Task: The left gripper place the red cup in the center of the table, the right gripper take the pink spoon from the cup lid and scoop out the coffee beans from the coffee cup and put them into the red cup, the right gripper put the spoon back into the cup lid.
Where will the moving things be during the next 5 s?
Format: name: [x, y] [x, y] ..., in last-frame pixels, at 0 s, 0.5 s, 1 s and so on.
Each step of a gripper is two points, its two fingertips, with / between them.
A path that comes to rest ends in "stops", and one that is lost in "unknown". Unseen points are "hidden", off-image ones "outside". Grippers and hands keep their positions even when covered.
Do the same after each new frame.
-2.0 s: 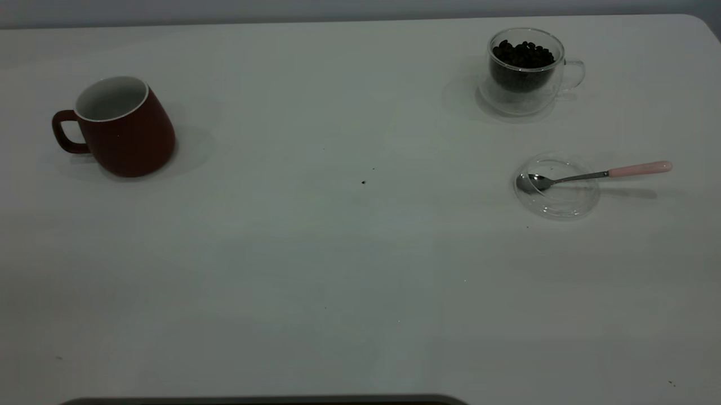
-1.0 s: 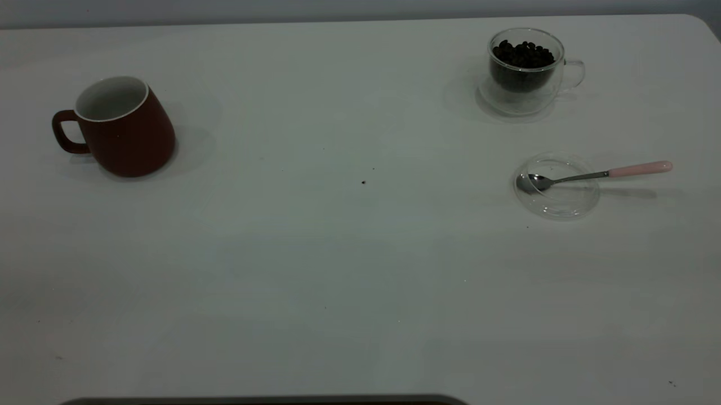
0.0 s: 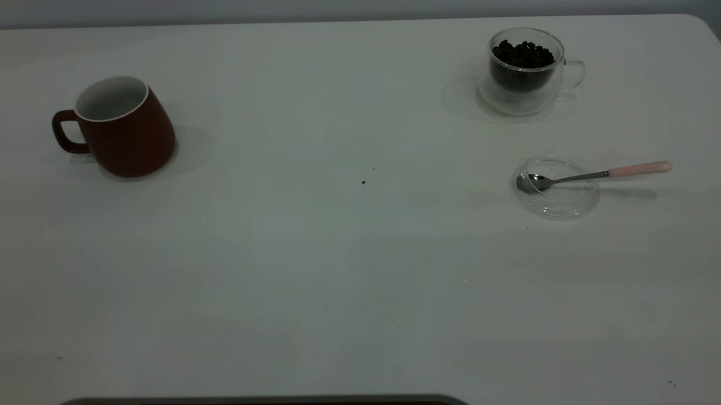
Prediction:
red cup: [121, 127] [121, 127] [121, 127] [121, 127] [129, 125] [180, 108] [195, 104] [195, 104] [201, 103] [255, 104] [332, 109]
robot's left gripper: outside outside outside [15, 62]/[23, 107] [69, 90]/[76, 133] [164, 68]/[174, 110] [237, 48]/[254, 90] [119, 30]/[131, 75] [142, 49]/[146, 91] [218, 45]/[222, 89] [296, 58]/[299, 103]

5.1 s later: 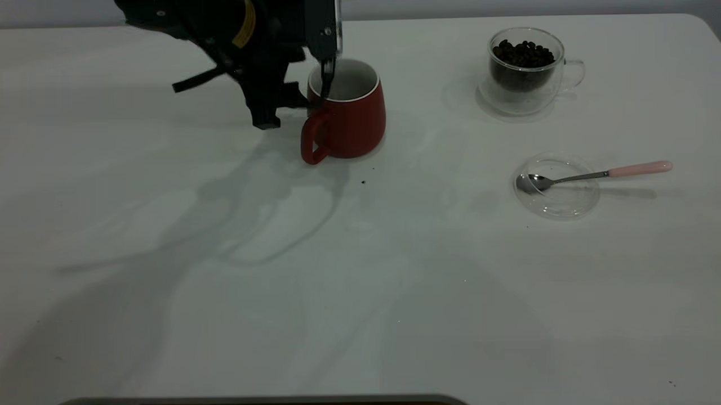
robot's left gripper: [293, 56]/[297, 100] outside outside outside outside outside outside outside outside stops

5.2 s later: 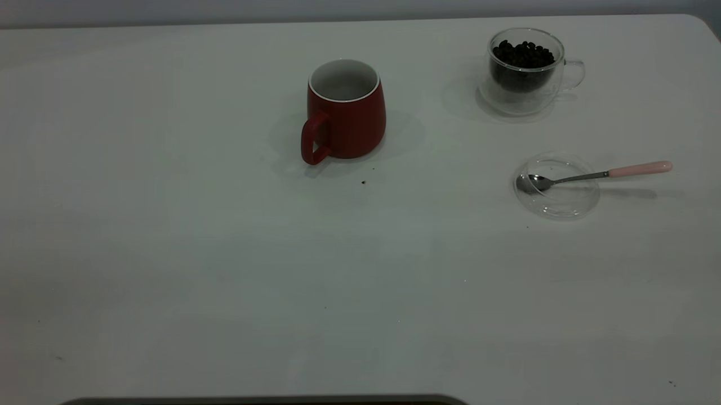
robot's right gripper: outside outside outside outside outside [684, 58]/outside [646, 109]/[683, 144] [643, 140]/[680, 171] [661, 151]/[696, 180] [635, 165]/[662, 192] [626, 153]/[650, 176]

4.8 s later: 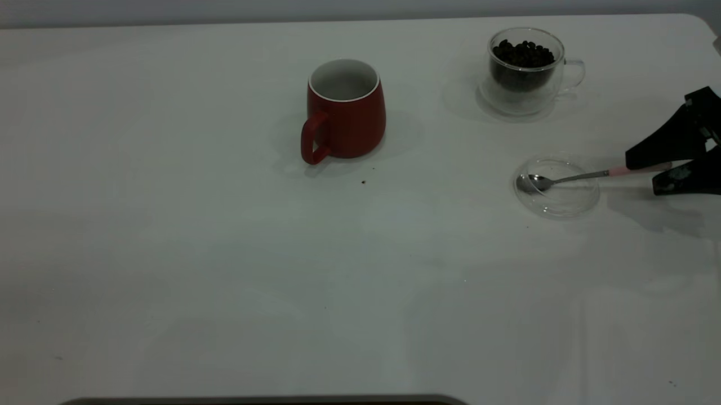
pink-handled spoon: [594, 175] [591, 173] [591, 173] [591, 173] [591, 173] [591, 173] [591, 173] [589, 173] [584, 173] [583, 172] [609, 123]
clear glass lid: [557, 187] [557, 187] [557, 187] [557, 187] [557, 187] [557, 187] [556, 187] [554, 188] [548, 188] [543, 186] [542, 186]
robot's right gripper: [628, 162]/[653, 187] [627, 153]/[651, 176] [647, 148]/[673, 169] [654, 143]/[677, 159] [647, 147]/[668, 163] [636, 153]/[656, 169] [633, 147]/[651, 164] [636, 150]/[647, 161] [639, 155]/[645, 163] [641, 159]/[643, 162] [679, 116]/[681, 120]

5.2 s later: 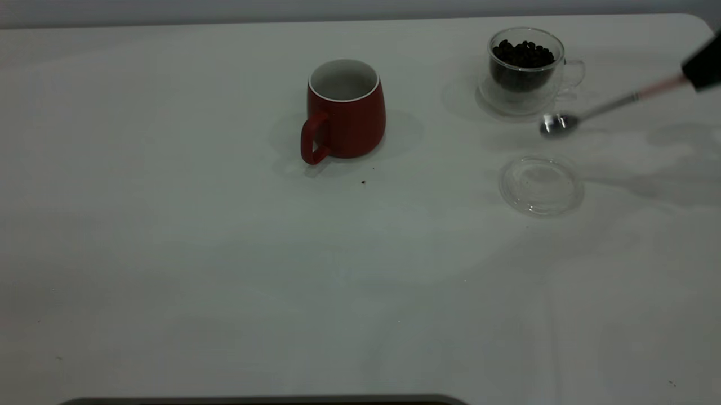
pink-handled spoon: [621, 101] [504, 24] [526, 42] [590, 21] [597, 48] [592, 51] [573, 60] [559, 65] [560, 63] [568, 60] [573, 57]
robot's right gripper: [687, 77]/[690, 82] [550, 8]/[555, 15] [565, 22]/[570, 29] [644, 17]/[649, 24] [639, 43]/[645, 50] [633, 44]/[638, 50] [615, 59]/[619, 65] [596, 65]/[599, 73] [599, 63]/[601, 71] [607, 60]/[609, 69] [614, 55]/[614, 65]

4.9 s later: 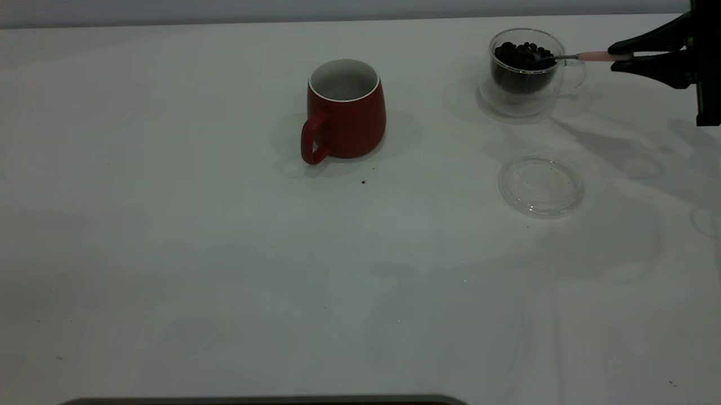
pink-handled spoon: [572, 57] [577, 52] [557, 51] [529, 51] [481, 61] [449, 71] [431, 73] [419, 71] [407, 69] [439, 48] [495, 15]
spoonful of coffee beans: [523, 55] [524, 45] [502, 42] [473, 42] [423, 54] [390, 65] [372, 69] [360, 69] [350, 70] hidden hidden
robot's right gripper: [613, 55]/[614, 65] [616, 64]/[616, 74] [625, 48]/[625, 58] [587, 55]/[587, 64] [519, 66]/[520, 76] [492, 74]/[493, 83] [478, 70]/[480, 79] [452, 53]/[454, 62] [452, 68]/[455, 74] [452, 71]/[456, 73] [547, 20]/[550, 27]

